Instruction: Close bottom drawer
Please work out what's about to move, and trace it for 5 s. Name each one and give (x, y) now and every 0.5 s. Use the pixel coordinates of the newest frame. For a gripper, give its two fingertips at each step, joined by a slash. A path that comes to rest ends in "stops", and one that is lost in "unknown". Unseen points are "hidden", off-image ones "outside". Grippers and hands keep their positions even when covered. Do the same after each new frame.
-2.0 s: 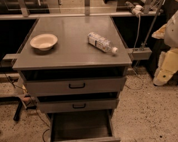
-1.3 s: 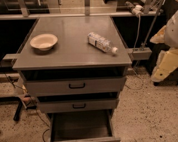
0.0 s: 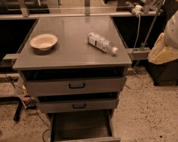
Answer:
robot gripper with yellow fingers: (148, 58)/(149, 61) (148, 66)/(149, 69) (145, 88)/(146, 90) (141, 112)/(142, 115) (137, 130)/(137, 132) (131, 133)/(132, 136) outside outside outside outside outside

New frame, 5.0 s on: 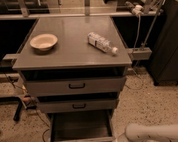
robot gripper with yellow fingers: outside outside outside outside outside outside outside outside (97, 141)/(97, 141) (98, 138)/(97, 140) (97, 136)/(97, 138)

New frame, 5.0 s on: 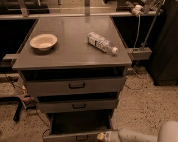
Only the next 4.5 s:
gray drawer with black handle: (81, 126) (81, 125) (81, 124) (81, 123) (81, 121) (81, 120) (81, 119) stops
robot gripper with yellow fingers: (97, 136)/(97, 138) (97, 133)/(96, 135) (96, 132)/(96, 134) (95, 131)/(95, 133) (94, 126)/(94, 128) (94, 124)/(93, 125) (93, 121)/(93, 123) (93, 120)/(92, 121) (92, 119)/(92, 120) (92, 118)/(92, 120)

